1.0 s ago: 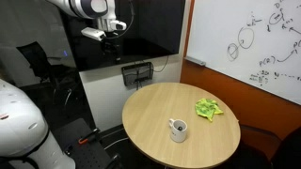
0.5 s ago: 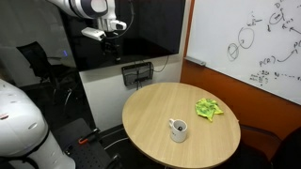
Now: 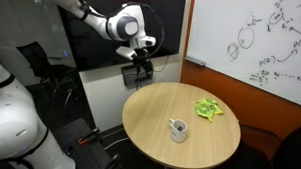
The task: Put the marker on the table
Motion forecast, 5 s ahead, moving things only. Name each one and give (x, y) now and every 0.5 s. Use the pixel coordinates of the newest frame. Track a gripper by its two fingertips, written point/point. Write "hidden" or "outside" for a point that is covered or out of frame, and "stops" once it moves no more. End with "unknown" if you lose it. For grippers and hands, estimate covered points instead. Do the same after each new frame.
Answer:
gripper: (149, 77)/(140, 72) (167, 95)/(156, 91) (169, 101)/(157, 97) (169, 102)/(158, 99) (173, 108)/(159, 104) (173, 113)/(163, 110) (180, 119)/(170, 116) (184, 125)/(176, 121) (184, 128)/(176, 125) (181, 129)/(177, 128) (183, 127)/(179, 125)

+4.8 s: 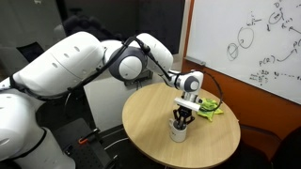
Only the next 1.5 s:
black-capped marker: (180, 131) (183, 119) (176, 104) (163, 105)
gripper: (181, 129)/(178, 127) (185, 120)/(182, 119) (178, 106)/(175, 105) (165, 106)/(162, 105)

